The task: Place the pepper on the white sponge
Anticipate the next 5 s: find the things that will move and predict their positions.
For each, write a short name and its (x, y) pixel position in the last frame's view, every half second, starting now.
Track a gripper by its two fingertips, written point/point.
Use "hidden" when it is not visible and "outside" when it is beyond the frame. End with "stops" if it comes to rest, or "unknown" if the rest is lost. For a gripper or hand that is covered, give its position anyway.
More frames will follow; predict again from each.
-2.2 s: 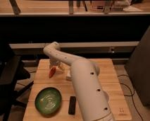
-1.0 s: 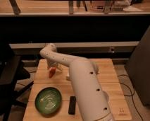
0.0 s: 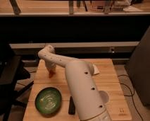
robot's right gripper: (54, 72)/(50, 72) (53, 71)/(52, 71) (54, 71)/(52, 71) (54, 71)/(52, 70) (56, 71)/(50, 70) (54, 71)/(52, 70) (54, 71)/(52, 70) (54, 70)/(53, 70) stops

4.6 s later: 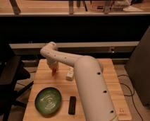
red pepper: (54, 71) (55, 71) (55, 71) (56, 71) (58, 71) (59, 71) (59, 71) (60, 72) (65, 71) (69, 71) (73, 70)
white patterned bottle: (71, 72) (71, 72) (71, 72) (71, 72) (71, 72) (71, 72) (71, 72) (71, 72) (71, 72) (74, 71) (76, 71)
robot's right gripper: (54, 70)/(53, 70) (55, 70)/(53, 70) (56, 70)/(54, 70) (59, 70)/(56, 69) (59, 70)/(57, 70) (58, 70)/(56, 70) (59, 70)/(58, 70) (61, 70)/(58, 70) (65, 70)/(64, 70) (69, 70)/(65, 69) (73, 70)/(68, 69)

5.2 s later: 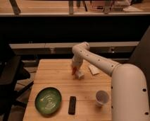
red pepper: (75, 70) (81, 70) (84, 69) (85, 69) (86, 69) (87, 68) (88, 68) (88, 68) (89, 68) stops
robot's right gripper: (75, 69)/(73, 69) (81, 68)/(80, 68) (85, 68)/(84, 68) (86, 68)/(85, 67) (86, 67)/(85, 67) (87, 67)/(86, 67) (88, 67)/(87, 67) (89, 67)/(88, 67) stops

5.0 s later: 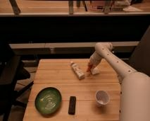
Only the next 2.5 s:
robot's right gripper: (90, 67)/(89, 66) (91, 67)/(89, 66) (91, 67)/(89, 66) (92, 67)/(88, 65) (93, 68)/(88, 65) (94, 68)/(87, 64)

